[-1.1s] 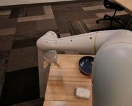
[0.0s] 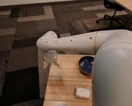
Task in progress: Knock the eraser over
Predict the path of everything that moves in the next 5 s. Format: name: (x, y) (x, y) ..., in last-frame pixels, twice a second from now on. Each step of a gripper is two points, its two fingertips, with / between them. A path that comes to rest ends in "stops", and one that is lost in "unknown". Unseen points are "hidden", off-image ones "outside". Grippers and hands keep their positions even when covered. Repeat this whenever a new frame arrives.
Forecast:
robot's right gripper: (46, 70)/(59, 68) (46, 70)/(59, 68) (46, 70)/(59, 68) (46, 70)/(59, 68) (46, 69)/(59, 68) (48, 68)/(61, 68) (53, 68)/(65, 67) (61, 66)/(73, 67) (70, 67)/(83, 68) (79, 70)/(92, 70) (79, 70)/(92, 70)

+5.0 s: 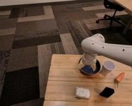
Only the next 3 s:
black eraser: (107, 92) (107, 92) (107, 92) (107, 92) (107, 91) (106, 88) (106, 86)
robot's right gripper: (79, 70)/(92, 70) (80, 73)/(94, 73) (84, 78)/(97, 78) (90, 84)/(105, 84) (95, 92)/(112, 93) (98, 90)/(114, 92) (94, 77)/(110, 76)

